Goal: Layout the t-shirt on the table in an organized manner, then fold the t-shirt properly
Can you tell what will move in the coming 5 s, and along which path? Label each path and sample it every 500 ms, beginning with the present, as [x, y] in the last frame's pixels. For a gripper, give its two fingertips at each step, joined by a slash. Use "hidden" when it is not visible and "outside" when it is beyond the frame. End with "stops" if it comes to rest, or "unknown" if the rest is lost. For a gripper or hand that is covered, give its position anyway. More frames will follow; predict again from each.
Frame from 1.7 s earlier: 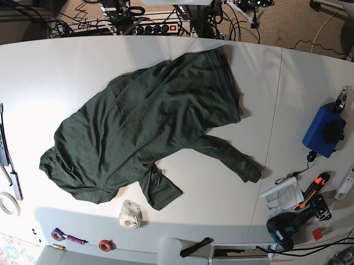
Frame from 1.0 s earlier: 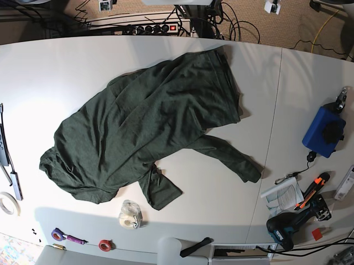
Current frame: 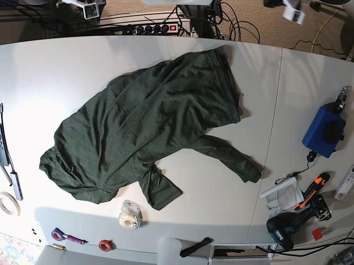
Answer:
dark green long-sleeved t-shirt: [147, 127] [147, 127] [147, 127] [147, 127] [147, 127] [147, 128] [148, 135] [146, 147] [142, 149] stops
robot's left gripper: [255, 7]/[255, 6] [268, 44]/[268, 44] [267, 82]/[261, 78] [226, 102]/[219, 97] [236, 144]/[222, 137] [223, 130]/[210, 123] [216, 141]/[215, 141] [225, 189]/[223, 188] [220, 138]/[218, 138] [217, 136]/[216, 135] [218, 136]/[216, 135]
robot's right gripper: [86, 13]/[85, 13] [77, 56]/[77, 56] [70, 102]/[69, 102] [48, 128]/[39, 129] [84, 136]/[70, 141] [104, 131]/[91, 136] [107, 131]/[93, 136] [92, 142]/[78, 146] [69, 176]/[54, 177] [66, 178]/[54, 179] [61, 170]/[59, 170]

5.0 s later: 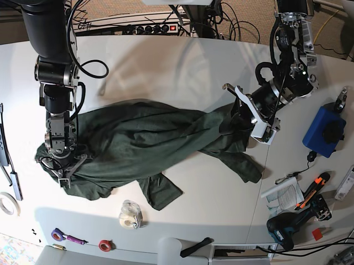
dark green long-sleeved t-shirt: [141, 147] [151, 158] [162, 168] [159, 162] [165, 132] [174, 110] [162, 109] [150, 111] [155, 127] [154, 181] [155, 172]
robot's left gripper: [218, 136]/[216, 135] [220, 147]/[219, 146] [239, 183]/[238, 182] [285, 212]/[283, 212] [297, 156]/[295, 155] [325, 119]/[323, 118] [279, 125]/[277, 124] [242, 115]/[240, 113] [243, 165]/[242, 165] [223, 236]/[222, 235] [230, 261]/[228, 261]
robot's right gripper: [61, 170]/[59, 170] [44, 191]/[43, 191] [22, 178]/[21, 177] [24, 194]/[23, 194] [36, 154]/[34, 155] [5, 115]/[3, 115] [9, 124]/[7, 124] [15, 104]/[13, 104] [10, 147]/[9, 146] [23, 202]/[22, 202] [21, 201]/[20, 201]

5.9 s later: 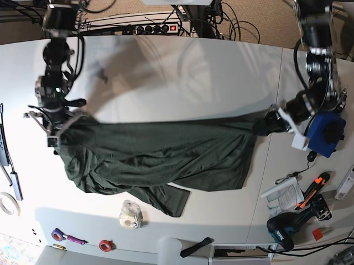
dark green long-sleeved t-shirt: [157, 156] [154, 128] [156, 108] [163, 113] [153, 124] [154, 125] [153, 125] stops
robot's left gripper: [247, 142]/[246, 141] [262, 104]/[261, 103] [292, 85]/[292, 85] [270, 146]/[269, 146] [243, 175]/[242, 175] [247, 179]/[242, 177] [254, 182]/[240, 176] [240, 184]/[225, 175] [183, 132]/[172, 119] [148, 82]/[140, 67] [151, 84]/[147, 78]
robot's right gripper: [54, 133]/[53, 133] [35, 123]/[34, 123] [12, 99]/[11, 99] [17, 126]/[16, 126] [13, 141]/[12, 141] [41, 153]/[30, 152] [23, 163]/[11, 159] [10, 174]/outside [52, 148]/[43, 150] [72, 147]/[61, 150] [105, 137]/[95, 142]

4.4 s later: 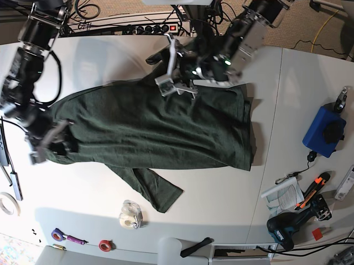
dark green long-sleeved t-shirt: [151, 125] [151, 125] [147, 130] [151, 130] [152, 131] [152, 131] [153, 132] [154, 133] stops
robot's left gripper: [150, 84]/[143, 68] [152, 87]/[144, 76] [143, 50]/[142, 49] [163, 34]/[163, 32] [153, 55]/[150, 40] [133, 90]/[129, 73] [134, 88]/[129, 70] [134, 88]/[129, 70] [134, 88]/[129, 70] [136, 88]/[131, 70] [136, 81]/[131, 65]
robot's right gripper: [62, 145]/[52, 148] [102, 138]/[91, 144] [104, 153]/[103, 153] [101, 191]/[99, 192] [59, 189]/[43, 186] [54, 134]/[39, 136] [45, 130]/[32, 127] [37, 184]/[36, 183] [53, 199]/[38, 200] [51, 169]/[34, 170] [57, 127]/[46, 120]

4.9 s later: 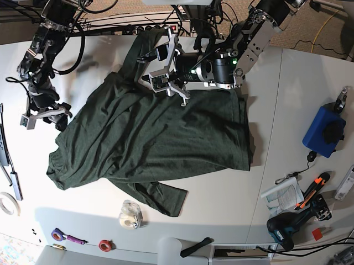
dark green long-sleeved t-shirt: [153, 135] [153, 135] [145, 132] [139, 128] [132, 123] stops
robot's left gripper: [136, 81]/[131, 65] [136, 81]/[131, 65] [136, 81]/[131, 65] [136, 81]/[131, 65] [136, 80]/[131, 64] [138, 45]/[133, 27] [143, 45]/[138, 27] [145, 44]/[140, 27] [150, 69]/[144, 51] [167, 67]/[162, 50] [172, 69]/[166, 52]
robot's right gripper: [56, 128]/[44, 123] [62, 133]/[53, 126] [49, 119]/[49, 119] [26, 99]/[26, 99] [14, 89]/[8, 88] [15, 96]/[5, 94] [35, 105]/[26, 105] [49, 97]/[43, 99] [75, 9]/[68, 10] outside [99, 15]/[91, 18]

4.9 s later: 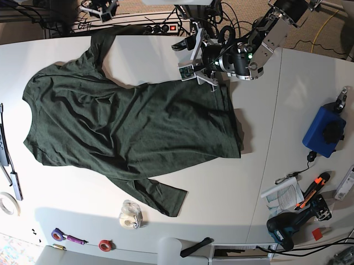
robot's left gripper: [172, 69]/[166, 52] [172, 69]/[166, 52] [171, 70]/[166, 53] [172, 71]/[166, 54] [172, 71]/[166, 54] [174, 76]/[168, 59] [193, 111]/[186, 101] [228, 137]/[220, 128] [229, 135]/[221, 127] [230, 132]/[220, 122] [227, 109]/[216, 97]
robot's right gripper: [98, 9]/[89, 12] [96, 25]/[89, 31] [100, 38]/[92, 46] [114, 28]/[106, 37] [111, 34]/[111, 34] [117, 13]/[116, 13] [126, 27]/[126, 27] [132, 65]/[132, 66] [165, 77]/[165, 78] [175, 70]/[170, 77] [128, 113]/[120, 117]

